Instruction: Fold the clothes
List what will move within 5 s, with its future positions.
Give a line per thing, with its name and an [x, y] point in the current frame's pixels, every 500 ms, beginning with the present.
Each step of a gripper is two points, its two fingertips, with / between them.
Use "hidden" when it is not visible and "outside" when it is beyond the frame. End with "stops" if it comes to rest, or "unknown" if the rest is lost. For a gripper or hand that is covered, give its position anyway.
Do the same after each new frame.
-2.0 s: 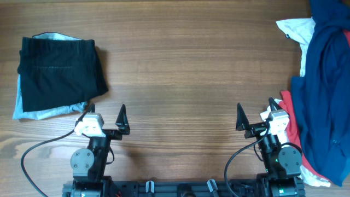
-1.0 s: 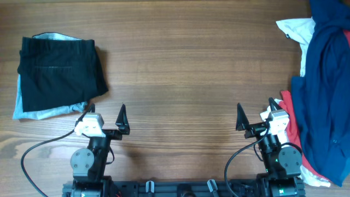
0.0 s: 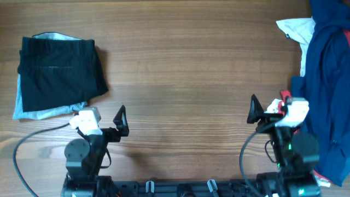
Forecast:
blue polo shirt: [328, 93] [328, 93] [328, 93] [328, 93] [328, 93] [330, 81] [300, 66] [259, 79] [259, 79] [259, 79] [244, 74]
robot's left gripper: [96, 108]/[123, 107] [98, 104]/[125, 99] [98, 106]/[125, 101] [99, 107]/[125, 102] [99, 107]/[125, 102] [99, 107]/[125, 102] [99, 107]/[125, 102] [98, 105]/[125, 100] [139, 86]/[162, 87] [174, 86]/[189, 86] [177, 82]/[177, 82]
robot's right gripper: [254, 96]/[285, 97] [253, 93]/[281, 100] [286, 112]/[305, 124] [294, 116]/[310, 128] [297, 120]/[304, 126] [310, 113]/[310, 113] [238, 71]/[238, 71] [176, 69]/[197, 61] [257, 73]/[290, 80] [259, 78]/[292, 86] [259, 80]/[292, 87]

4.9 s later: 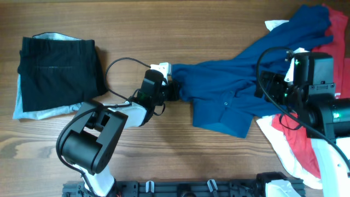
blue polo shirt: [259, 79] [185, 53] [185, 53] [185, 53] [180, 58] [173, 67] [162, 80] [155, 85] [154, 85] [161, 80] [162, 79]
robot's left gripper: [181, 84]/[181, 84] [95, 31]/[110, 20] [155, 91]/[175, 81] [172, 96]/[189, 83] [179, 97]/[189, 86] [178, 90]/[178, 90] [103, 118]/[103, 118] [93, 116]/[93, 116] stops
robot's right gripper: [259, 80]/[292, 87] [259, 80]/[292, 87] [255, 83]/[286, 90] [252, 86]/[281, 93] [252, 90]/[282, 96] [252, 90]/[282, 97] [250, 91]/[281, 98] [218, 105]/[241, 105] [220, 108]/[220, 108] [234, 41]/[256, 50] [239, 89]/[256, 94]

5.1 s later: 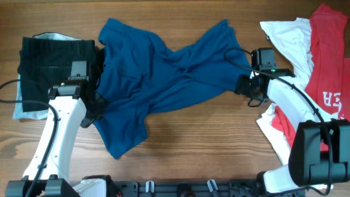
blue polo shirt: [162, 79] [162, 79] [164, 80] [165, 81] [166, 82] [166, 82] [166, 82] [170, 92] [175, 101] [179, 106] [180, 89]
robot's left gripper: [93, 116]/[93, 116] [93, 115]/[93, 115] [93, 115]/[93, 115] [92, 114]/[93, 114] [92, 114]/[93, 114] [92, 114]/[93, 114] [92, 114]/[93, 114] [92, 114]/[92, 114] [56, 93]/[56, 93] [37, 83]/[38, 83] outside
robot's right gripper: [238, 88]/[255, 93] [235, 90]/[248, 93] [244, 100]/[244, 100] [251, 101]/[252, 101] [248, 108]/[258, 110] [240, 112]/[254, 115] [243, 111]/[245, 111] [246, 124]/[246, 124] [285, 85]/[286, 85] [332, 74]/[332, 74] outside

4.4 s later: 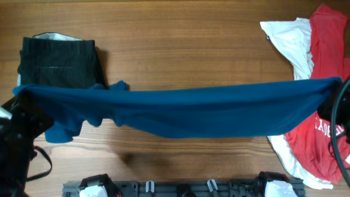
blue polo shirt: [178, 109] [179, 92] [180, 76] [182, 59] [182, 74] [179, 68] stops
robot's left gripper: [28, 92]/[28, 92] outside [77, 8]/[77, 8] [114, 110]/[114, 110] [104, 131]/[104, 131] [102, 88]/[102, 88] [107, 76]/[107, 76] [106, 94]/[117, 85] [105, 113]/[117, 105] [115, 115]/[115, 115] [107, 115]/[114, 111]
robot's right gripper: [336, 82]/[336, 82] [294, 2]/[294, 2] [310, 11]/[310, 12] [273, 95]/[273, 95] [281, 115]/[282, 115] [277, 89]/[277, 89] [271, 72]/[271, 72] [258, 79]/[277, 85] [257, 91]/[272, 96] stops

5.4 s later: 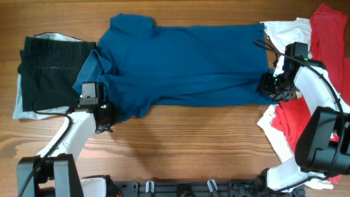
folded black shorts: [60, 74] [60, 74] [59, 73] [56, 74] [46, 76] [40, 77] stops
folded light blue garment: [52, 78] [52, 78] [52, 78] [50, 78] [40, 80] [34, 82] stops
robot's left gripper: [113, 121]/[115, 119] [116, 64]/[116, 64] [115, 70]/[127, 63] [72, 73]/[72, 73] [42, 87]/[42, 87] [39, 71]/[46, 60] [88, 42]/[106, 35] [104, 26]/[120, 23] [117, 25]/[120, 25] [116, 27]/[116, 27] [115, 33]/[115, 33]
robot's right gripper: [257, 90]/[272, 96] [257, 90]/[272, 96] [257, 90]/[272, 96] [257, 91]/[272, 96] [257, 94]/[271, 99] [256, 91]/[274, 97] [259, 61]/[282, 66] [257, 66]/[279, 71] [257, 68]/[278, 73] [261, 59]/[275, 63] [258, 41]/[273, 44]

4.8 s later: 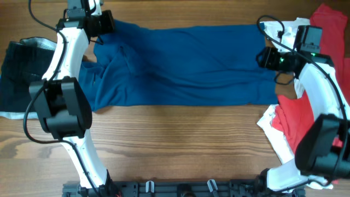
blue polo shirt: [176, 66] [176, 66] [176, 66] [176, 67] [176, 67] [176, 67] [176, 68] [175, 75] [175, 78] [174, 81] [174, 83]
robot's left gripper: [113, 23]/[113, 23] [115, 37]/[115, 37] [115, 37]/[115, 37] [115, 37]/[115, 37] [115, 37]/[115, 37] [115, 37]/[115, 37] [113, 38]/[113, 38] [109, 49]/[109, 49] [96, 69]/[96, 69] [97, 82]/[97, 82] [95, 93]/[100, 90]
robot's right gripper: [257, 56]/[271, 60] [254, 39]/[265, 42] [255, 26]/[264, 29] [256, 32]/[257, 32] [253, 25]/[263, 28] [256, 29]/[257, 29] [270, 33]/[271, 33] [275, 40]/[275, 40] [277, 63]/[277, 63] [277, 78]/[277, 78] [271, 82]/[288, 89]

